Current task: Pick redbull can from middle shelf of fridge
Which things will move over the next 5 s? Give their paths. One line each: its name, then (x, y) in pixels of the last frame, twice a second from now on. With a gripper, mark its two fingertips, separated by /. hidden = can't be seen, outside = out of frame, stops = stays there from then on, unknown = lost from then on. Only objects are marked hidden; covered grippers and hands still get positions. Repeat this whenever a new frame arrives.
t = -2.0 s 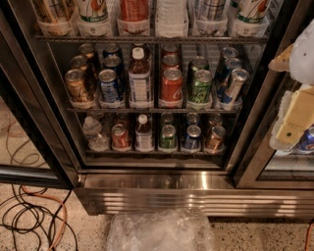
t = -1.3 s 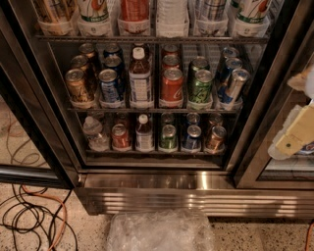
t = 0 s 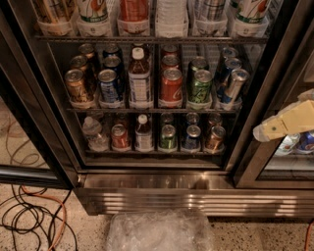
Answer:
robot gripper: (255, 134)/(299, 97) (208, 139)/(247, 103) (192, 141)/(230, 105) (182, 151)/(230, 113) (170, 165)/(224, 125) (157, 169)/(214, 132) (134, 168)/(193, 138) (141, 157)/(200, 131) (144, 153)/(203, 128) (159, 135)/(215, 103) (165, 128)/(220, 94)

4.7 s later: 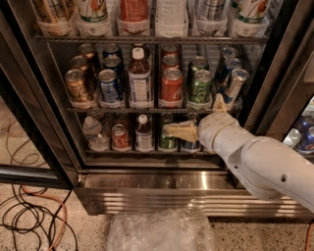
robot gripper: (164, 129)/(219, 95) (165, 128)/(220, 93) (165, 128)/(220, 95) (166, 127)/(218, 97) (173, 120)/(213, 97) (185, 105)/(244, 82) (190, 99)/(256, 76) (196, 96)/(252, 77) (209, 88)/(235, 78) (201, 91)/(240, 77) (202, 88)/(244, 73)

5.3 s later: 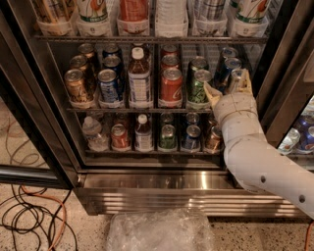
robot gripper: (205, 84)/(245, 70) (206, 80)/(259, 64) (202, 83)/(263, 63) (205, 83)/(261, 64) (214, 82)/(254, 68) (222, 81)/(252, 72) (222, 82)/(252, 72) (220, 83)/(251, 72) (217, 84)/(251, 72) (215, 86)/(251, 73) (213, 86)/(252, 73)

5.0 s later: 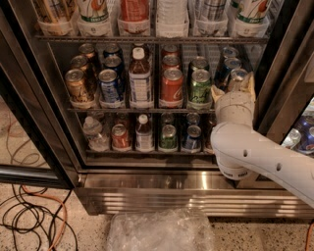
robot gripper: (213, 86)/(252, 73) (215, 86)/(251, 73) (217, 85)/(251, 74) (217, 85)/(251, 74) (215, 86)/(250, 74) (212, 87)/(250, 74) (219, 82)/(250, 72) (220, 81)/(250, 72) (221, 78)/(250, 72) (219, 77)/(246, 72) (219, 76)/(245, 72)

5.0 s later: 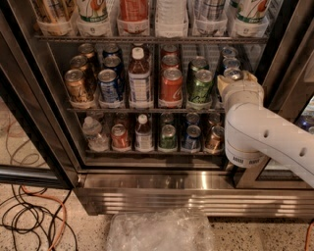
Red Bull can: (230, 87) (232, 86) (232, 85) (232, 85) (234, 92) (234, 104) (229, 119) (225, 124) (210, 129) (190, 134) (169, 139)
robot gripper: (219, 76)/(245, 72) (220, 75)/(246, 70) (219, 74)/(246, 69) (219, 74)/(247, 68) (221, 81)/(247, 73) (219, 95)/(244, 82) (213, 114)/(236, 97) (210, 119)/(231, 103) (197, 124)/(217, 108) (180, 128)/(197, 113) (163, 131)/(178, 117)

